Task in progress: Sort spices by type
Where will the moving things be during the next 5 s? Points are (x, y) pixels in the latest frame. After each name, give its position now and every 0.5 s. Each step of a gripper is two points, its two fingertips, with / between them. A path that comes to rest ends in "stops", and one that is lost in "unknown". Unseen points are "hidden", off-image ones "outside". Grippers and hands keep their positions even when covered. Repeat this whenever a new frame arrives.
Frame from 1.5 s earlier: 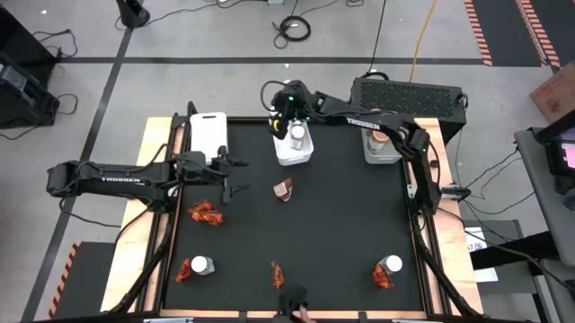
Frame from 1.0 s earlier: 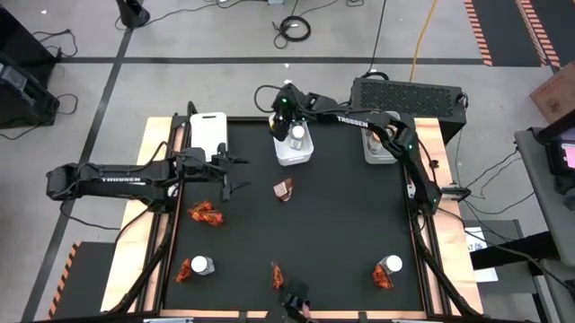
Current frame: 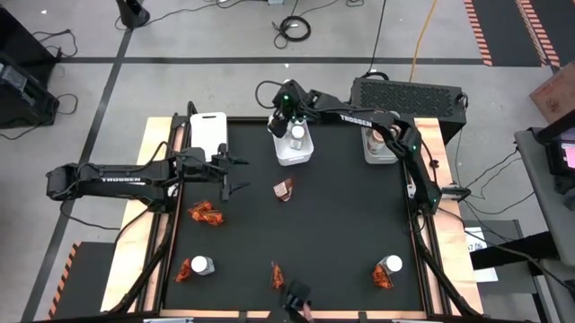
left gripper: (249, 162)/(251, 184) (249, 162)/(251, 184) (250, 162)/(251, 184) (250, 162)/(252, 184) (250, 162)/(252, 184) (246, 162)/(248, 183) (240, 161)/(243, 183) (229, 158)/(234, 179) (222, 150)/(229, 170) stops
right gripper: (282, 119)/(277, 131) (283, 119)/(277, 134) (284, 119)/(277, 136) (285, 117)/(279, 137) (288, 114)/(282, 133) (277, 143)/(276, 161) (254, 191)/(262, 207) (228, 229)/(241, 246) (206, 241)/(209, 260) (201, 247)/(202, 269) (201, 247)/(203, 269)

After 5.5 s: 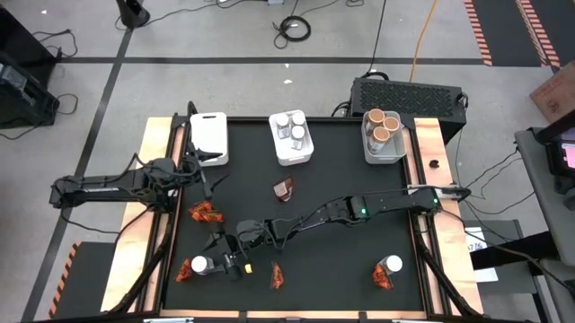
right gripper: (201, 251)/(205, 273) (201, 253)/(205, 274) (201, 253)/(205, 273) (201, 252)/(205, 273) (201, 253)/(205, 272) (202, 254)/(205, 271) (202, 254)/(205, 269) (203, 255)/(205, 267) (208, 253)/(212, 263) (207, 250)/(214, 266) (204, 248)/(214, 270)

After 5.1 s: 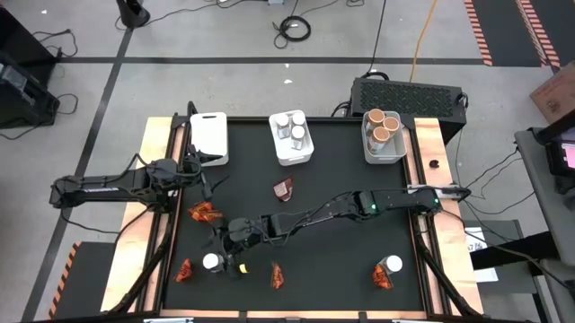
white-capped spice jar: (214, 263) (214, 263) (214, 261) (216, 251) (236, 197) (264, 133) (273, 129) (279, 132) (285, 135) stops
right gripper: (203, 248)/(214, 271) (205, 250)/(215, 272) (210, 254)/(217, 269) (213, 244)/(220, 259) (235, 190)/(238, 205) (265, 126)/(261, 140) (274, 121)/(267, 132) (280, 124)/(273, 134) (287, 127)/(279, 136) (286, 121)/(278, 133) (293, 125)/(287, 141)

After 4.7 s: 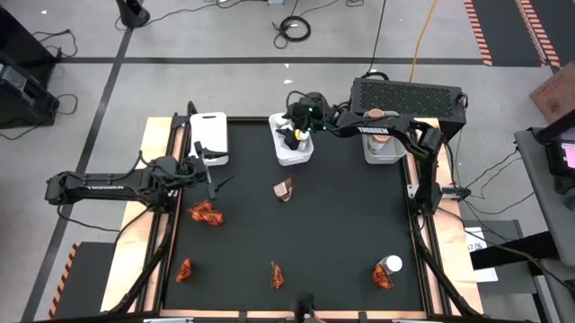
left gripper: (230, 153)/(235, 175) (230, 153)/(235, 175) (230, 153)/(235, 175) (230, 153)/(236, 175) (230, 153)/(236, 175) (231, 153)/(237, 175) (231, 155)/(237, 177) (233, 158)/(237, 181) (235, 160)/(237, 183) (238, 160)/(239, 184) (243, 162)/(244, 186)
right gripper: (285, 117)/(277, 131) (299, 131)/(294, 147) (297, 132)/(293, 149) (296, 134)/(293, 150) (296, 135)/(293, 151) (296, 137)/(293, 152) (301, 149)/(299, 165) (312, 177)/(314, 195) (332, 211)/(338, 228) (364, 243)/(375, 254) (378, 256)/(395, 265)

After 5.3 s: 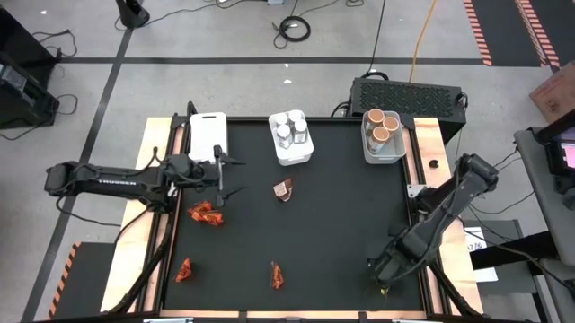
right gripper: (375, 260)/(394, 270) (376, 259)/(395, 271) (379, 260)/(396, 272) (381, 261)/(395, 271) (382, 261)/(394, 270) (381, 260)/(394, 269) (358, 231)/(368, 242) (316, 173)/(319, 187) (298, 135)/(295, 148) stops

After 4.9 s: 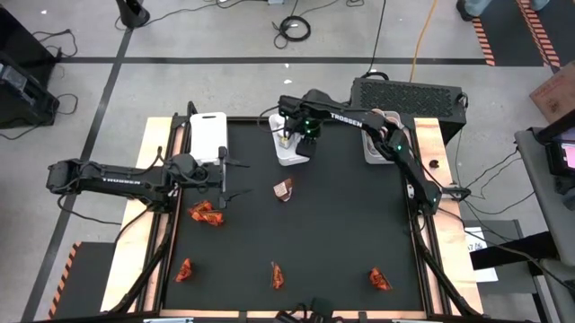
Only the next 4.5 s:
left gripper: (252, 166)/(252, 189) (252, 166)/(252, 189) (252, 166)/(252, 189) (252, 166)/(252, 189) (245, 159)/(249, 180) (233, 166)/(238, 186) (253, 167)/(252, 188) (277, 168)/(269, 187) (280, 171)/(272, 188) (283, 174)/(274, 189)
right gripper: (299, 136)/(295, 149) (301, 137)/(296, 151) (303, 134)/(296, 153) (281, 137)/(274, 157) (276, 141)/(270, 161) (290, 160)/(287, 180) (305, 174)/(307, 185) (317, 182)/(323, 184) (318, 176)/(323, 179) (319, 171)/(323, 173)

